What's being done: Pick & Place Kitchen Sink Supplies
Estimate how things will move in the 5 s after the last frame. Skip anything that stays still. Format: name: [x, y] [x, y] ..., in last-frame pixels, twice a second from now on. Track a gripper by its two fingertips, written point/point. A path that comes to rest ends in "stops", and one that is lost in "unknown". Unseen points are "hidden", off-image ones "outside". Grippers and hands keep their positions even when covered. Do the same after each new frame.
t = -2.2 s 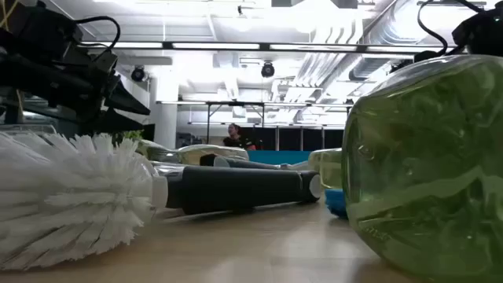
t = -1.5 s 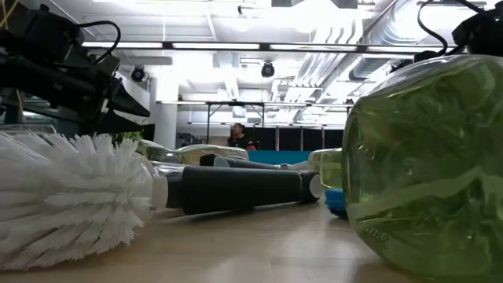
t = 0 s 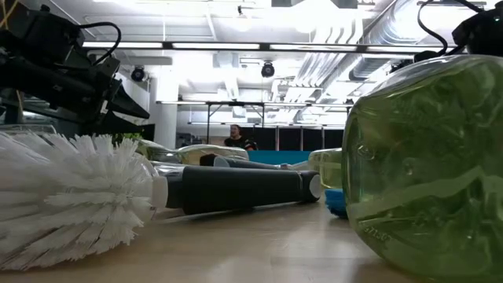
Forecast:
robot's right gripper: [375, 112]/[378, 122] [375, 112]/[378, 122] [375, 112]/[378, 122] [377, 112]/[380, 126] [398, 129]/[409, 138] [421, 156]/[439, 163] [428, 167]/[445, 176] [431, 178]/[448, 187] [432, 180]/[446, 188] [438, 180]/[447, 188] [443, 187]/[449, 191]

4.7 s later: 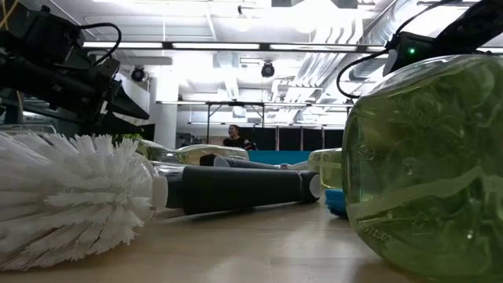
robot's right gripper: [439, 181]/[446, 187] [444, 187]/[448, 191] [445, 188]/[446, 188] [432, 153]/[432, 153] [431, 127]/[431, 127] [432, 129]/[432, 129] [445, 135]/[445, 135] [448, 140]/[448, 140] [448, 144]/[448, 144] [449, 145]/[449, 145] [435, 156]/[436, 156]

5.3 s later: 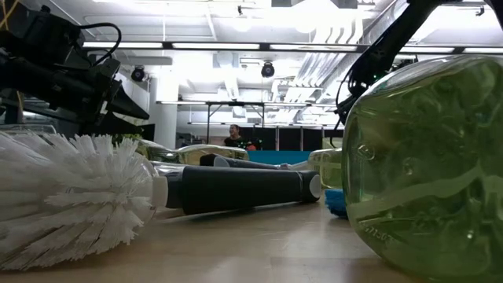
robot's right gripper: [436, 157]/[436, 157] [431, 157]/[437, 151] [413, 140]/[421, 136] [402, 122]/[407, 123] [419, 105]/[412, 113] [501, 86]/[475, 102] outside/[497, 138] [501, 165]/[468, 170] [501, 191]/[469, 194] [486, 192]/[478, 193] [426, 154]/[425, 154]

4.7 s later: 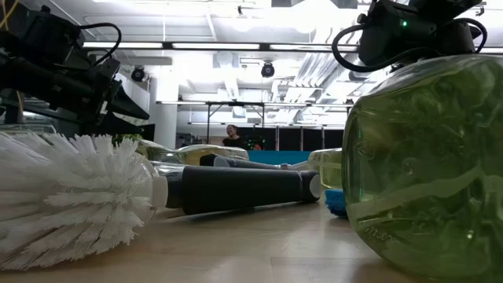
robot's right gripper: [480, 192]/[479, 192] [396, 117]/[396, 117] [373, 90]/[373, 90] [377, 121]/[377, 121] [386, 151]/[386, 151] [394, 158]/[394, 158] [392, 158]/[399, 158] [372, 130]/[380, 130] [355, 99]/[359, 104] [422, 108]/[426, 116] [396, 114]/[409, 123]

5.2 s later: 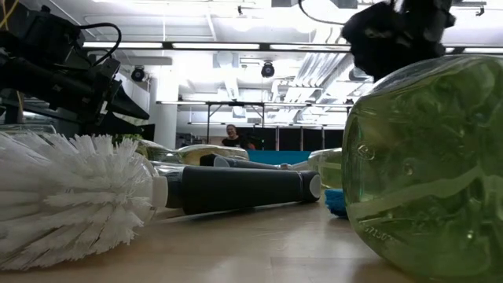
green liquid spray bottle: [373, 169] [373, 169] [373, 169] [376, 169] [380, 168] [385, 157] [373, 118] [368, 85] [368, 133] [368, 171] [368, 171]
slim gray-handled dish brush: [258, 166] [258, 166] [258, 166] [258, 166] [258, 166] [258, 166] [258, 166] [258, 166] [251, 171] [245, 175] [245, 175]
robot's right gripper: [378, 117]/[397, 128] [356, 138]/[387, 144] [360, 157]/[395, 158] [373, 170]/[411, 170] [400, 181]/[428, 181] [410, 147]/[432, 150] [399, 87]/[417, 100] [388, 57]/[399, 74] [341, 56]/[345, 69] [387, 68]/[384, 76] [459, 100]/[435, 119]

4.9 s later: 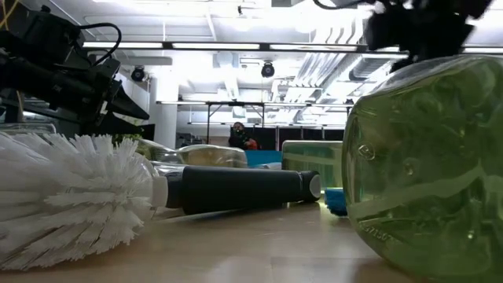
green liquid spray bottle: [368, 171] [368, 171] [368, 171] [368, 171] [368, 171] [368, 171] [369, 156] [371, 132] [374, 108] [370, 81] [325, 71]
robot's right gripper: [435, 91]/[419, 109] [501, 133]/[462, 146] [467, 141]/[433, 151] [453, 153]/[418, 159] [461, 177]/[421, 177] [459, 186]/[429, 186] [455, 148]/[433, 157] [406, 81]/[394, 94] [415, 59]/[400, 81] [416, 23]/[397, 48] [350, 31]/[342, 49]

